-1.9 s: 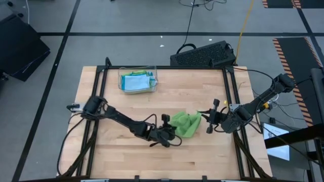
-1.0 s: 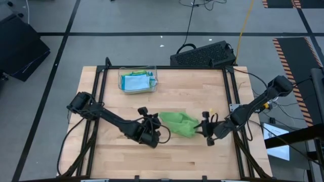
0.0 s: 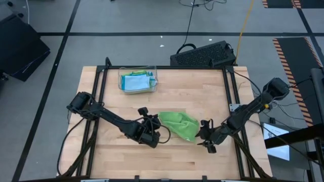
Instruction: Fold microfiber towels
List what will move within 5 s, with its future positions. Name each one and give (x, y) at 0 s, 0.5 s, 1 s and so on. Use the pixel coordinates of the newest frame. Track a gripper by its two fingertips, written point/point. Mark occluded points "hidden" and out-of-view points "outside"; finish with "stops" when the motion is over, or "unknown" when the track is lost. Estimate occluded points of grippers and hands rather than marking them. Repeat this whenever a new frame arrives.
green microfiber towel: (180, 125) (180, 125) (179, 125) (178, 125) (178, 124) (178, 124) (178, 124) (178, 124) (177, 125) (175, 126) (173, 137)
robot's left gripper: (158, 114)/(158, 114) (158, 114)/(158, 114) (158, 115)/(158, 115) (158, 119)/(158, 119) (157, 121)/(157, 124) (156, 121)/(156, 124) (159, 114)/(157, 118) (158, 116)/(158, 117) (159, 116)/(159, 117) (156, 124)/(156, 124) (149, 133)/(149, 133)
robot's right gripper: (197, 144)/(196, 137) (194, 145)/(192, 139) (195, 141)/(195, 141) (193, 134)/(193, 134) (193, 132)/(193, 132) (193, 131)/(193, 131) (193, 131)/(193, 131) (193, 131)/(193, 131) (193, 128)/(193, 128) (198, 111)/(198, 111) (198, 122)/(198, 122)

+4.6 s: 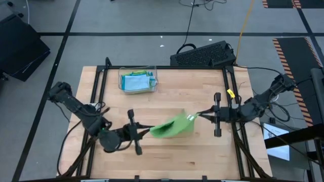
green microfiber towel: (175, 126) (172, 140) (177, 131) (172, 126) (175, 119) (180, 114) (183, 112) (184, 111) (184, 111) (184, 113) (183, 116)
robot's left gripper: (156, 126)/(156, 127) (148, 132)/(148, 132) (150, 128)/(150, 128) (143, 111)/(143, 111) (147, 106)/(147, 106) (148, 105)/(149, 105) (150, 100)/(150, 100) (152, 113)/(152, 114) (154, 99)/(154, 99) (155, 102)/(155, 102) (155, 110)/(155, 110)
robot's right gripper: (197, 114)/(197, 114) (200, 121)/(200, 121) (204, 116)/(204, 116) (203, 109)/(203, 108) (198, 93)/(198, 93) (201, 89)/(201, 88) (205, 87)/(205, 87) (201, 103)/(201, 103) (211, 84)/(211, 84) (206, 91)/(206, 91) (207, 100)/(207, 100)

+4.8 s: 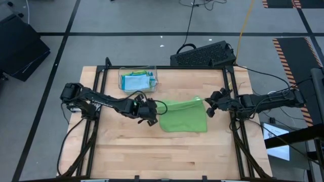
robot's left gripper: (153, 108)/(153, 108) (156, 116)/(156, 116) (153, 129)/(153, 129) (154, 92)/(154, 92) (155, 103)/(155, 103) (152, 110)/(152, 110) (155, 112)/(155, 113) (159, 110)/(160, 114) (162, 107)/(162, 111) (161, 109)/(161, 113) (161, 110)/(161, 110)
robot's right gripper: (205, 99)/(205, 99) (207, 110)/(207, 110) (199, 115)/(199, 115) (207, 88)/(207, 87) (207, 92)/(207, 92) (207, 103)/(207, 102) (206, 103)/(206, 103) stops

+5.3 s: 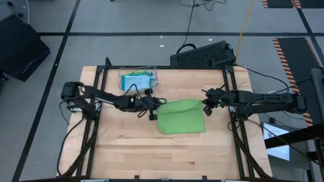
robot's left gripper: (161, 103)/(161, 103) (156, 106)/(156, 106) (158, 110)/(158, 110) (159, 111)/(159, 112) (159, 117)/(159, 117) (159, 120)/(159, 120) (160, 122)/(160, 122) (160, 123)/(160, 124) (159, 125)/(159, 125) (159, 125)/(159, 125) (158, 125)/(159, 128)
robot's right gripper: (202, 102)/(202, 102) (200, 103)/(200, 103) (201, 97)/(201, 97) (203, 103)/(203, 103) (204, 109)/(204, 108) (203, 111)/(203, 111) (205, 113)/(205, 113) (206, 115)/(206, 115) (205, 117)/(205, 117) stops

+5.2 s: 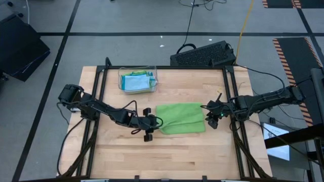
green microfiber towel: (180, 118) (180, 118) (180, 118) (180, 118) (180, 118) (180, 119) (180, 120) (179, 121) (178, 122) (176, 123) (176, 124)
robot's left gripper: (159, 124)/(159, 128) (159, 118)/(160, 122) (159, 115)/(161, 119) (159, 118)/(160, 122) (159, 120)/(160, 124) (160, 116)/(162, 120) (165, 121)/(167, 125) (164, 130)/(164, 134) (161, 134)/(162, 138) (164, 125)/(165, 129) (153, 112)/(155, 115)
robot's right gripper: (205, 119)/(207, 116) (200, 109)/(202, 106) (197, 112)/(198, 110) (198, 123)/(198, 123) (200, 127)/(200, 127) (201, 130)/(201, 130) (198, 132)/(198, 132) (191, 123)/(191, 123) (186, 123)/(186, 123) (186, 125)/(186, 125) (185, 128)/(185, 128)

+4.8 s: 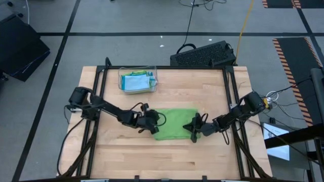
green microfiber towel: (176, 124) (175, 124) (175, 125) (166, 123) (155, 121) (152, 120) stops
robot's left gripper: (158, 114)/(159, 118) (154, 111)/(156, 115) (161, 118)/(162, 122) (149, 124)/(149, 127) (147, 118)/(147, 122) (163, 139)/(162, 146) (169, 138)/(168, 147) (168, 139)/(168, 144) (166, 139)/(166, 140) stops
robot's right gripper: (185, 127)/(185, 127) (186, 128)/(186, 128) (181, 126)/(181, 126) (174, 134)/(174, 134) (172, 130)/(172, 130) (180, 127)/(180, 127) (186, 129)/(186, 129) (191, 133)/(191, 133) (192, 136)/(192, 136) (185, 136)/(185, 134) (168, 145)/(168, 136)

